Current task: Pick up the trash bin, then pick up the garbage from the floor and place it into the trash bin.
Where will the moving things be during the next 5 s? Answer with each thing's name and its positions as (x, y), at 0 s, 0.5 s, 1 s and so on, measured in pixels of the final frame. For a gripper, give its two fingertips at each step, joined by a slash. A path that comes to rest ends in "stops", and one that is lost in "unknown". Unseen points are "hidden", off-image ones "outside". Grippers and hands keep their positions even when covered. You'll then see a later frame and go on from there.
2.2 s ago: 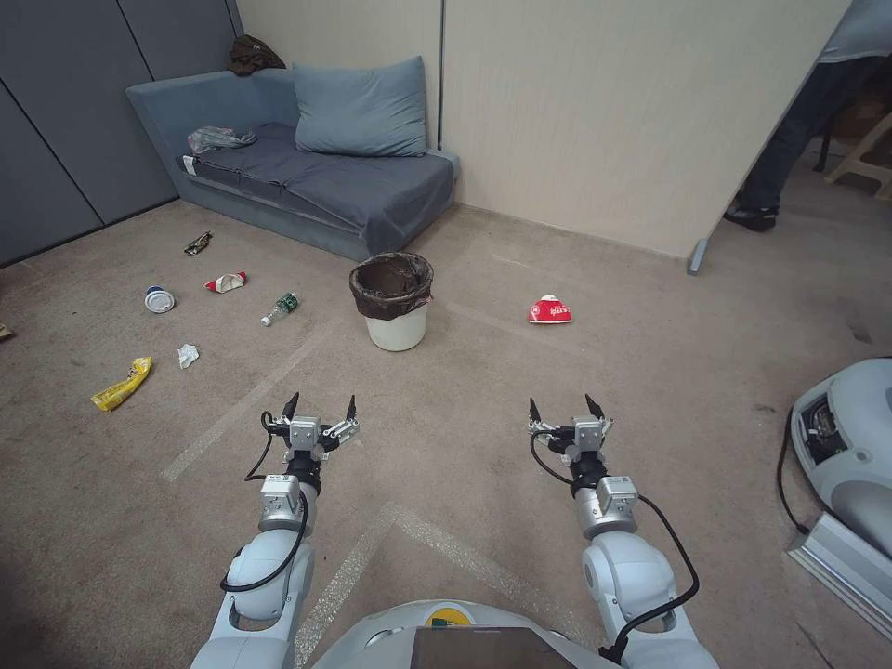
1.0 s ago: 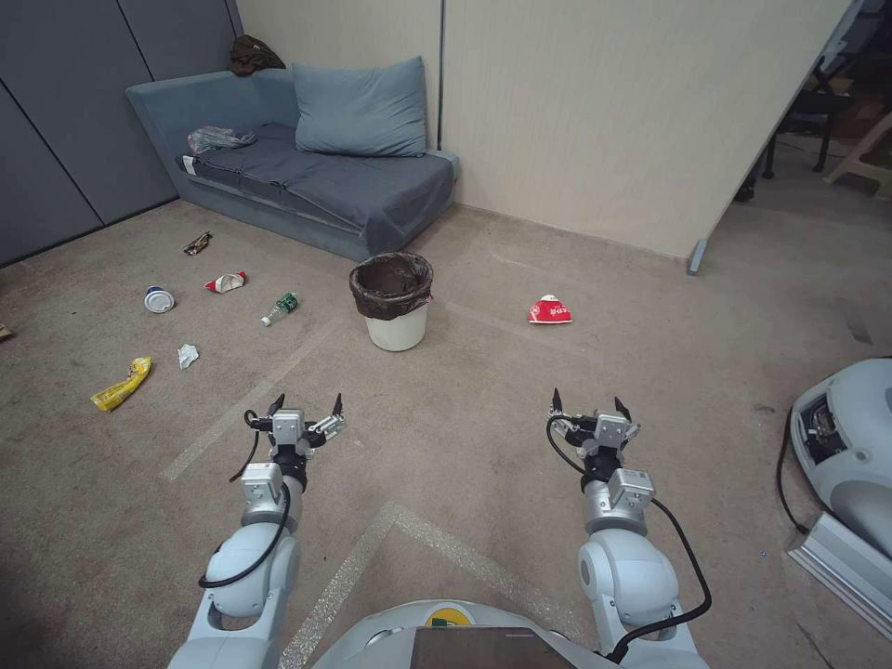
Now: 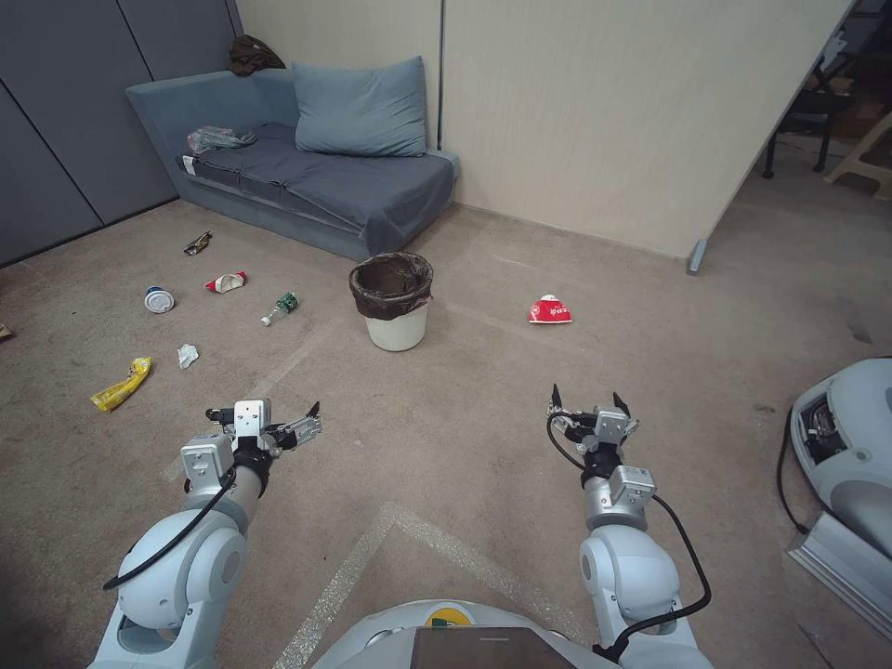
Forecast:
white trash bin with black liner: (392, 300) (387, 307) (387, 319) (382, 341) (378, 371) (374, 401) (371, 427) (371, 425) (371, 425) (370, 430) (369, 434)
crushed red and white paper bowl: (551, 311) (549, 316) (555, 329) (562, 348) (571, 374) (580, 400) (585, 426) stops
robot's left gripper: (262, 406)/(321, 400) (265, 399)/(323, 394) (264, 401)/(322, 396) (264, 400)/(322, 395) (264, 399)/(322, 394) (264, 399)/(322, 394) (260, 392)/(318, 391) (261, 410)/(314, 407) (277, 421)/(325, 417) (298, 423)/(339, 422) (315, 423)/(330, 422)

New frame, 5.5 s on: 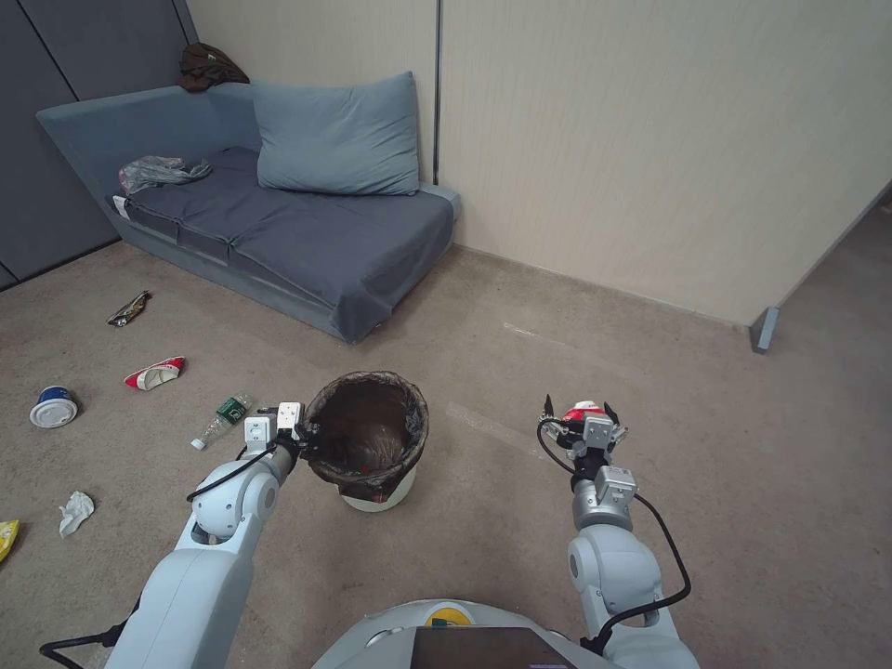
white trash bin with black liner: (368, 439) (371, 419) (375, 400) (381, 399) stops
crushed red and white paper bowl: (585, 422) (585, 422) (585, 422) (585, 422) (585, 422) (585, 422) (585, 422) (585, 422) (582, 420) (556, 411) (522, 401)
robot's left gripper: (318, 416)/(322, 416) (317, 397)/(320, 397) (315, 353)/(319, 353) (320, 344)/(324, 345) (326, 351)/(330, 352) (323, 344)/(326, 345) (321, 347)/(325, 347) stops

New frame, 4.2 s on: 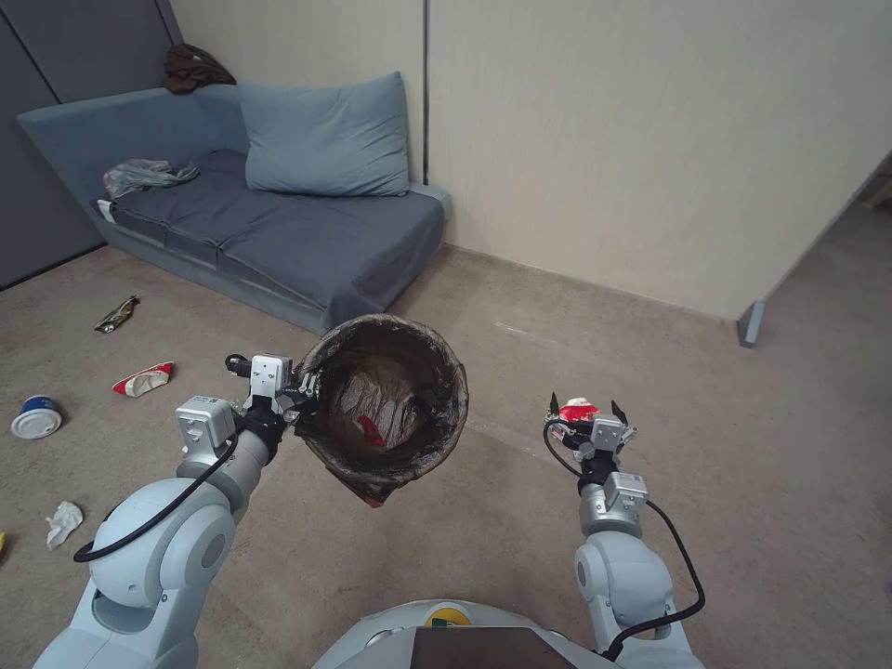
crushed red and white paper bowl: (580, 418) (539, 406) (510, 399) (510, 399) (510, 404) (515, 425) (517, 435) stops
robot's right gripper: (611, 401)/(554, 392) (611, 402)/(554, 393) (608, 401)/(552, 392) (609, 399)/(552, 391) (608, 398)/(551, 391) (608, 398)/(551, 391) (605, 396)/(550, 388) (578, 405)/(533, 391) (543, 410)/(508, 385) (533, 425)/(502, 398) (524, 415)/(496, 387)

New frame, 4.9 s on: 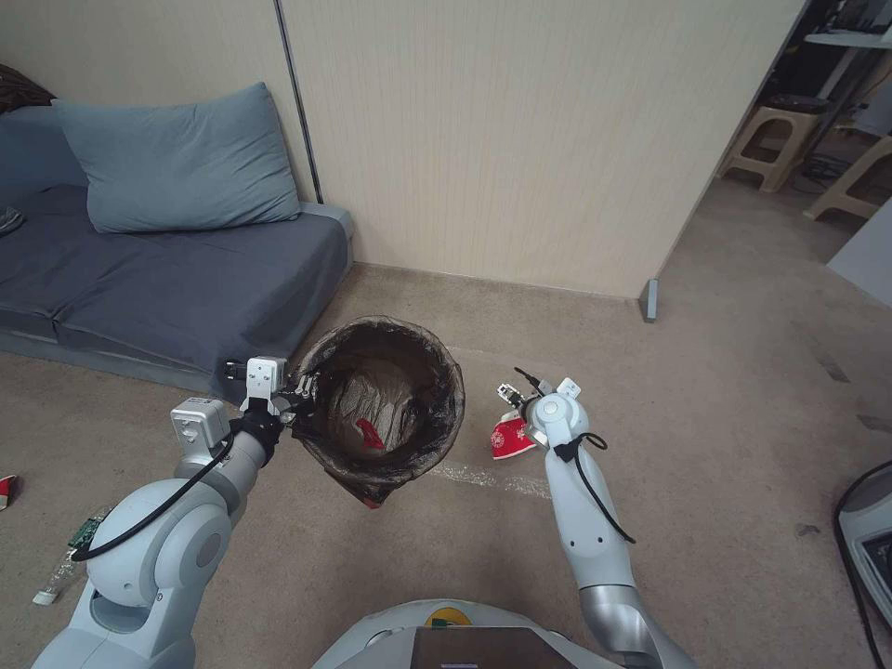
crushed red and white paper bowl: (517, 436) (517, 436) (517, 438) (517, 439) (517, 440) (519, 441) (520, 442) (519, 443) (519, 444) (524, 407) (530, 361)
robot's right gripper: (525, 416)/(497, 388) (527, 416)/(500, 387) (529, 418)/(502, 390) (531, 445)/(505, 416) (531, 449)/(504, 420) (531, 449)/(507, 425) (526, 443)/(512, 429) (521, 439)/(518, 435) (520, 437)/(519, 436) (521, 432)/(520, 431) (561, 364)/(561, 364)

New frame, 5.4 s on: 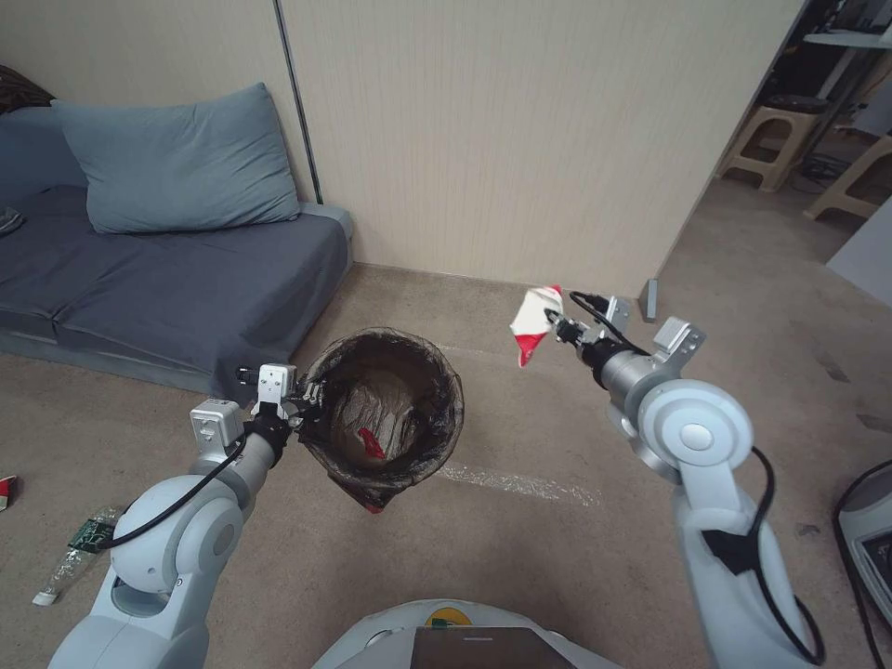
white trash bin with black liner: (382, 414) (380, 417) (373, 419) (373, 417) (372, 415) (369, 413) (365, 415) stops
crushed red and white paper bowl: (535, 323) (458, 320) (392, 367) (376, 407) (373, 433) (370, 436) (365, 439) stops
robot's left gripper: (327, 364)/(330, 365) (326, 370)/(330, 370) (322, 372)/(325, 372) (321, 369)/(324, 369) (319, 368)/(323, 368) (315, 368)/(319, 368) (308, 371)/(312, 371) stops
robot's right gripper: (550, 308)/(550, 308) (464, 302)/(464, 302) (389, 360)/(389, 360) (379, 379)/(372, 382) (405, 347)/(370, 360) (612, 243)/(550, 246) (647, 337)/(584, 334) (640, 335)/(579, 331) (635, 332)/(575, 329) stops

